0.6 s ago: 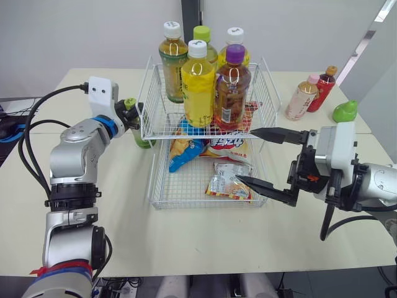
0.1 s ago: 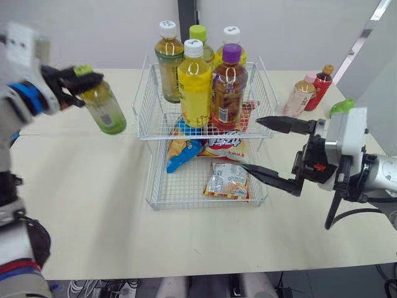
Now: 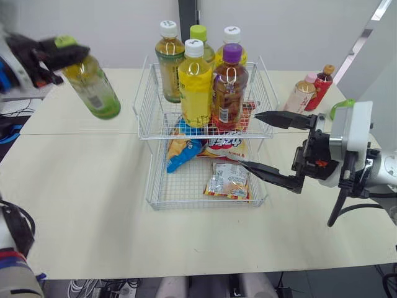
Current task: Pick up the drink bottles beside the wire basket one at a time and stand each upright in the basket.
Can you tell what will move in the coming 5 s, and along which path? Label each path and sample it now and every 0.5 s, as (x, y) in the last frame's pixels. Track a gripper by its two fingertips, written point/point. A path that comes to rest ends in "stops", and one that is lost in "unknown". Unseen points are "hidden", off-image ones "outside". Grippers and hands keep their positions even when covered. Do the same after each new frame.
green tea bottle with green cap: (91, 81) (114, 51) (138, 47) (158, 72) (166, 84) (173, 85) stops
yellow drink bottle with white cap: (194, 88) (194, 88) (194, 88) (195, 88) (198, 88) (205, 89) stops
brown tea bottle with purple cap: (228, 91) (228, 91) (228, 91) (229, 91) (232, 92) (239, 93) stops
left gripper: (90, 49)/(70, 38) outside outside (168, 35)/(153, 18) (176, 52)/(161, 37) (184, 55)/(169, 39) (175, 59)/(160, 42) (166, 62)/(151, 45) (137, 46)/(120, 30) (105, 49)/(84, 35) (86, 109)/(53, 101)
right gripper: (238, 161)/(254, 115) (210, 174)/(227, 129) (199, 179)/(216, 135) (206, 174)/(224, 133) (214, 168)/(233, 129) (218, 164)/(238, 125) (217, 161)/(237, 121) (215, 158)/(237, 116) (254, 132)/(279, 87) (298, 108)/(325, 64) (324, 108)/(353, 82)

